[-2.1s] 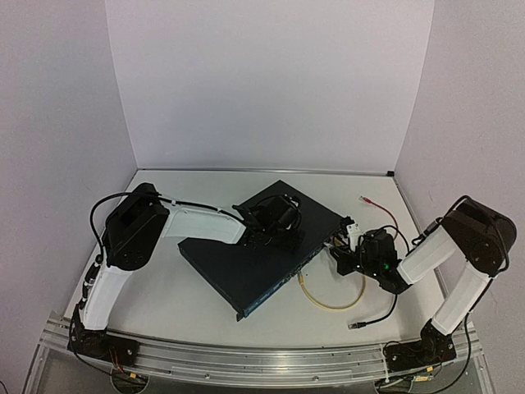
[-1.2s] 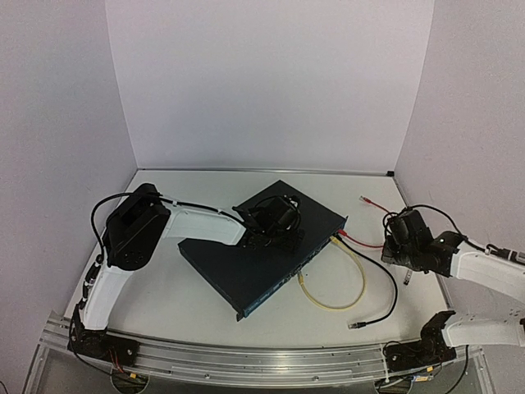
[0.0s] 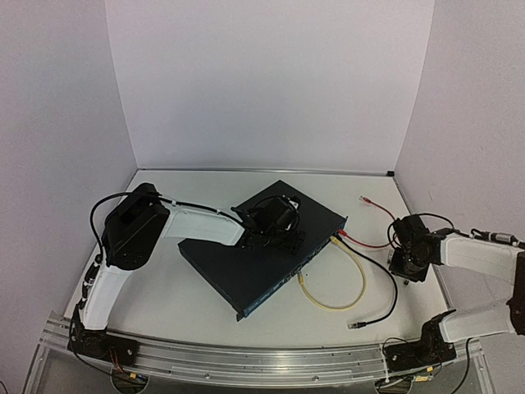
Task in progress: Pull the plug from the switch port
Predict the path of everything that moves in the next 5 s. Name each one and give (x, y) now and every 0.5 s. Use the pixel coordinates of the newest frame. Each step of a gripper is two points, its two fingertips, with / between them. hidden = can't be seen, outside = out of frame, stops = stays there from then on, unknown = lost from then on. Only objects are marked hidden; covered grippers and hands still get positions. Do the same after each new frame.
dark network switch: (262, 243) (262, 243) (262, 243) (262, 243) (262, 243) (255, 241) (247, 238) (239, 240) stops
red ethernet cable: (372, 227) (372, 227) (372, 227) (372, 227) (372, 227) (369, 229) (363, 233) (357, 241) stops
black ethernet cable: (372, 285) (371, 286) (371, 286) (371, 286) (371, 286) (364, 289) (355, 293) (343, 301) stops
yellow ethernet cable: (336, 279) (336, 279) (336, 279) (336, 279) (336, 279) (326, 279) (314, 281) (302, 287) stops
silver transceiver module: hidden (398, 278) (398, 278) (398, 278) (398, 278) (391, 281) (383, 285) (373, 296) stops
left gripper: (295, 253)/(304, 235) (292, 254)/(300, 236) (253, 270)/(256, 250) (223, 267)/(221, 247) (216, 252)/(210, 232) (208, 240)/(200, 220) (199, 230)/(191, 210) (193, 228)/(190, 207) (230, 213)/(235, 192) (263, 256)/(280, 241) (267, 264)/(285, 250)
right gripper: (390, 272)/(404, 277) (388, 264)/(411, 273) (377, 252)/(408, 261) (338, 217)/(366, 222) (317, 210)/(344, 213) (308, 212)/(336, 215) (301, 214)/(329, 216) (290, 220)/(320, 220) (315, 225)/(339, 231) (327, 240)/(342, 251) (324, 238)/(332, 249)

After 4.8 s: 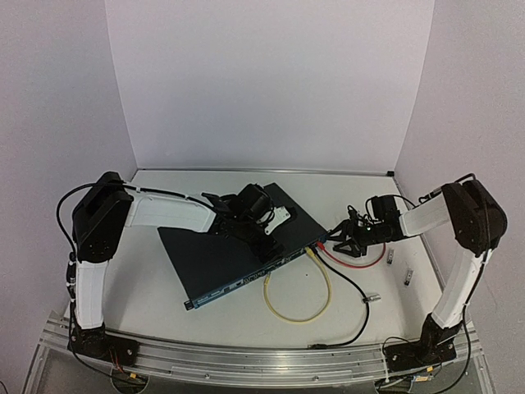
red ethernet cable: (358, 244) (358, 244) (358, 244) (358, 244) (358, 244) (358, 244) (358, 243) (360, 242) (363, 235) (370, 212) (384, 181)
left gripper: (266, 263)/(284, 249) (270, 266)/(288, 253) (271, 267)/(289, 254) (271, 267)/(289, 254) (272, 267)/(290, 253) (272, 266)/(290, 253) (274, 265)/(292, 252) (276, 264)/(293, 249) stops
right gripper: (326, 237)/(334, 249) (322, 239)/(328, 249) (319, 240)/(327, 250) (315, 242)/(326, 250) (313, 243)/(322, 249) (313, 243)/(319, 247) (315, 242)/(318, 245) (318, 240)/(320, 243) (319, 229)/(321, 233) (326, 202)/(327, 206) (344, 174)/(346, 178)

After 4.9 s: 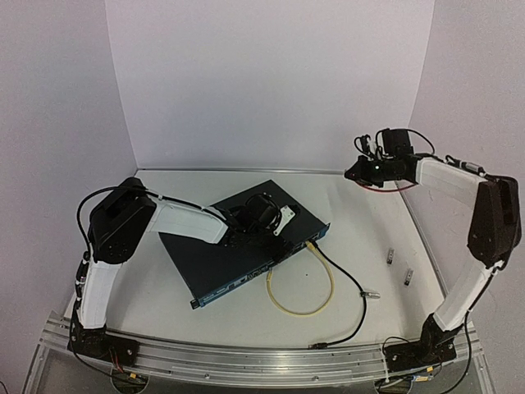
red ethernet cable: (386, 178) (375, 198) (368, 212) stops
right gripper: (345, 172)/(346, 176) (337, 183)/(343, 187) (330, 192)/(346, 198) (326, 214)/(343, 227) (321, 229)/(325, 243) (314, 236)/(322, 248) (311, 240)/(317, 249) (310, 240)/(316, 248) stops

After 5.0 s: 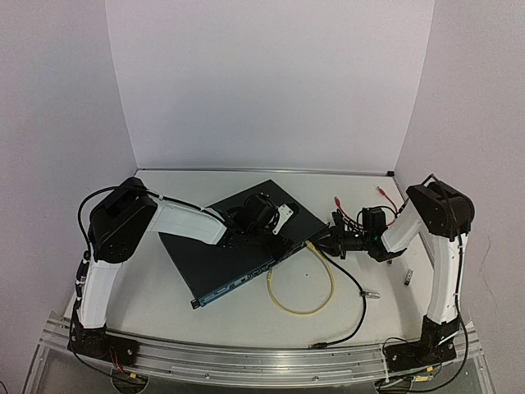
black ethernet cable: (341, 299) (341, 299) (340, 299) (340, 299) (340, 299) (347, 305) (355, 285) (363, 235) (370, 191) (360, 184) (357, 211)
silver transceiver module: (370, 294) (370, 294) (368, 295) (368, 295) (370, 297) (379, 301) (385, 308) stops
right gripper: (311, 240)/(315, 245) (312, 240)/(314, 244) (312, 240)/(314, 244) (312, 240)/(314, 244) (314, 240)/(316, 244) (320, 250)/(321, 254) (336, 223)/(337, 227) (358, 168)/(361, 172) (374, 133)/(378, 136) (369, 138)/(373, 141) (373, 173)/(388, 182)

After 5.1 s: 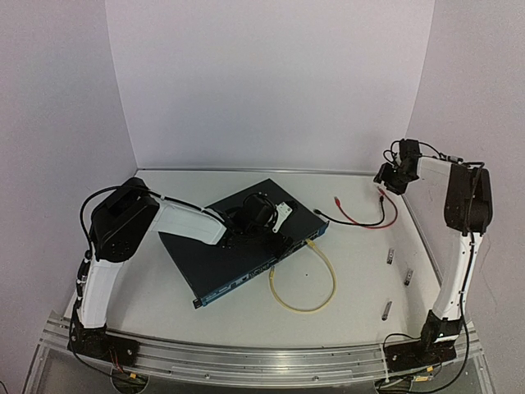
right gripper: (374, 181)/(390, 190) (355, 196)/(373, 210) (328, 224)/(338, 237) (312, 237)/(319, 248) (309, 239)/(316, 248) (308, 239)/(315, 247) (308, 239)/(315, 246) (307, 239)/(313, 245) (307, 239)/(311, 244) (308, 240)/(311, 244) (311, 249)/(314, 254)

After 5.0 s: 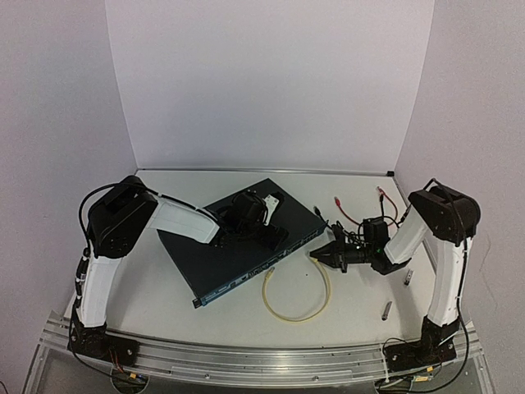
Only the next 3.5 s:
yellow ethernet cable: (299, 292) (329, 245) (360, 195) (362, 204) (368, 210) (376, 215) stops
left gripper: (275, 250)/(288, 232) (275, 250)/(288, 232) (272, 248)/(285, 231) (256, 206)/(266, 182) (230, 207)/(234, 180) (217, 211)/(220, 182) (211, 215)/(212, 186) (200, 226)/(200, 196)
right gripper: (310, 253)/(313, 258) (330, 195)/(332, 200) (357, 141)/(360, 145) (352, 168)/(359, 169) (348, 186)/(365, 183) (360, 176)/(383, 170) (371, 186)/(398, 186) (369, 234)/(398, 241)

